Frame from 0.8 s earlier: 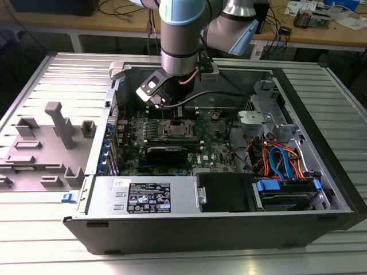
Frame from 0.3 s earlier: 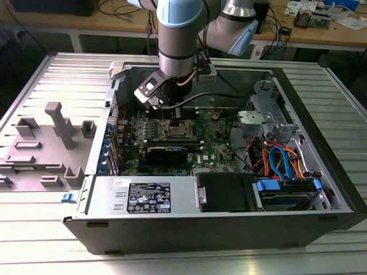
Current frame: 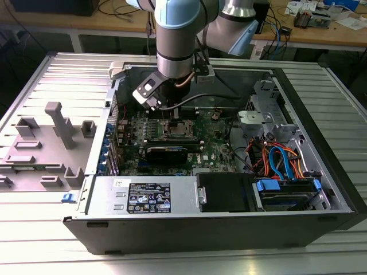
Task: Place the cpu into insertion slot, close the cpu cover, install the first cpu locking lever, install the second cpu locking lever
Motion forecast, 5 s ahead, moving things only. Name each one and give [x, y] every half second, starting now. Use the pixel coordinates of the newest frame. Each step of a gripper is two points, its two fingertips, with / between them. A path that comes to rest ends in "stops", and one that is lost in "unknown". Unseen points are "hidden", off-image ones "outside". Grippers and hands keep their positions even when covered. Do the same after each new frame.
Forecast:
gripper: [173, 126]/[173, 126] [170, 126]/[170, 126] [168, 127]/[168, 126] stops

